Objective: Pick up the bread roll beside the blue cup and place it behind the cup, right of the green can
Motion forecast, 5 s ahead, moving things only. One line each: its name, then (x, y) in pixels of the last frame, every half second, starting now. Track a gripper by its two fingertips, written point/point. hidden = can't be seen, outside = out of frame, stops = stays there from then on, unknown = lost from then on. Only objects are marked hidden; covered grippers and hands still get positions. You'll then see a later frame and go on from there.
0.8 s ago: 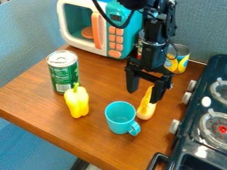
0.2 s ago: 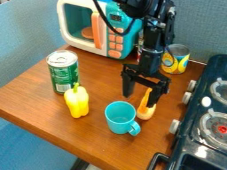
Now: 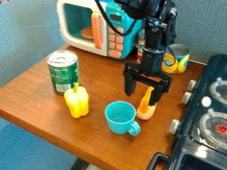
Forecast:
bread roll: (148, 103) (148, 103) (148, 103) (148, 104) (148, 103) (144, 97) (138, 86) (131, 76) (121, 81) (116, 85) (115, 86)
blue cup: (122, 118) (122, 118) (122, 118) (122, 118) (122, 118) (121, 119) (119, 120) (118, 121) stops
black robot gripper: (129, 95)/(152, 105) (134, 100)/(156, 110) (138, 104)/(158, 112) (138, 105)/(156, 112) (138, 105)/(156, 112) (134, 99)/(152, 105) (129, 88)/(145, 94) (123, 78)/(139, 83) (113, 83)/(128, 87) (107, 86)/(124, 91) (106, 81)/(125, 86)

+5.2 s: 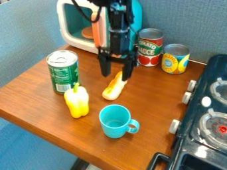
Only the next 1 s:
black robot gripper: (106, 76)/(125, 81) (118, 68)/(138, 77) (126, 82)/(146, 95)

